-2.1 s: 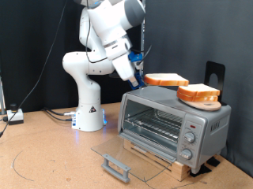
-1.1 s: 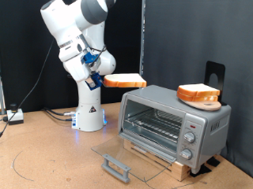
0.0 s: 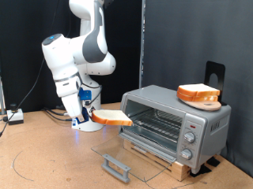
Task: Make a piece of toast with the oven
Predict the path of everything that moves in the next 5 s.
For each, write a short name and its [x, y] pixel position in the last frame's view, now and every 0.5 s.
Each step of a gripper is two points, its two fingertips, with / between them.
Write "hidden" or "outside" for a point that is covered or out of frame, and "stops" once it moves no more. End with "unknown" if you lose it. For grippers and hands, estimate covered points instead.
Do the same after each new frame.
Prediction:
slice of bread: [112, 117] [128, 119] [144, 118] [155, 117] [160, 117] [157, 117] [150, 118] [150, 119] [154, 117] [155, 118] [153, 121]
black spatula with blue grip block: [88, 115] [106, 117] [123, 117] [134, 115] [141, 112] [137, 110] [130, 110] [128, 109] [134, 108] [131, 109] [121, 112]
gripper: [82, 120]/[83, 115] [100, 122]/[99, 118] [119, 120]/[116, 117] [136, 117]/[132, 114] [138, 117]/[134, 114] [136, 112]/[131, 111] [125, 112]/[121, 110] [122, 113]/[117, 111] [131, 111]/[126, 109] [133, 112]/[128, 110] [116, 116]/[111, 114]

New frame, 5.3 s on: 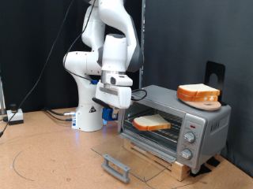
slice of bread: [152, 122] [153, 122] [155, 122] [161, 120] [162, 120] stops
black spatula with blue grip block: [116, 114] [115, 113] [118, 113] [125, 113] [117, 111] [110, 109] [106, 104] [121, 83] [130, 72] [139, 70] [147, 71]
gripper: [113, 117]/[107, 115] [112, 115]/[107, 113] [116, 116]/[111, 113] [122, 117]/[118, 114] [123, 115]/[119, 113] [102, 113]/[100, 110] [102, 108]/[101, 105] [119, 86]/[116, 84] [127, 75]/[124, 74] [139, 72]/[133, 70] [151, 72]/[145, 70]

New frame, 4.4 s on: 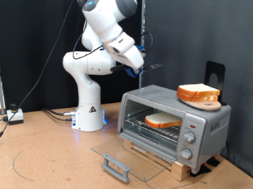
black spatula with blue grip block: [137, 70] [147, 69] [150, 76] [153, 82] [154, 86] stops
gripper: [136, 72]/[131, 70] [149, 71]/[142, 70] [154, 77]/[148, 75] [154, 85]/[148, 82] [158, 87]/[149, 83] [163, 76]/[150, 73] [161, 70]/[148, 68] [143, 73]/[133, 71] [125, 76]/[117, 73] [122, 78]/[116, 72] [123, 84]/[125, 70]

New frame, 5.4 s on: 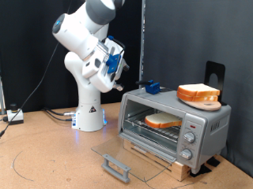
gripper: [122, 88]/[127, 71] [115, 96]/[123, 77] [98, 109]/[110, 90] [90, 114]/[103, 96] [71, 124]/[84, 105] [65, 130]/[78, 111] [69, 142]/[81, 123] [68, 154]/[80, 133] [69, 166]/[80, 147] [84, 160]/[92, 140] [96, 152]/[103, 133]

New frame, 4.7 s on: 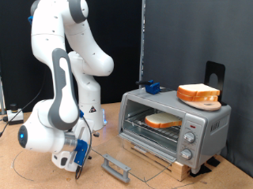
glass oven door with grey handle: [132, 158] [132, 153] [133, 148] [139, 138] [147, 130] [151, 126] stops
gripper: [90, 156]/[97, 137] [99, 149]/[105, 130] [100, 136]/[104, 116] [109, 124]/[111, 104] [122, 118]/[124, 98] [133, 111]/[135, 92] [124, 113]/[129, 94] [106, 122]/[114, 103] [112, 119]/[118, 99] [118, 133]/[126, 112] [126, 127]/[130, 105]

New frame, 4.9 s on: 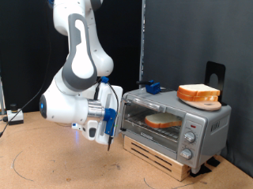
gripper: [125, 129]/[129, 107] [128, 132]/[132, 109] [137, 142]/[139, 118] [142, 154]/[147, 130] [152, 159]/[153, 135] [160, 170]/[161, 145] [160, 176]/[161, 152] [169, 175]/[169, 152] [178, 172]/[179, 149] [184, 169]/[184, 147] [185, 161]/[185, 150]

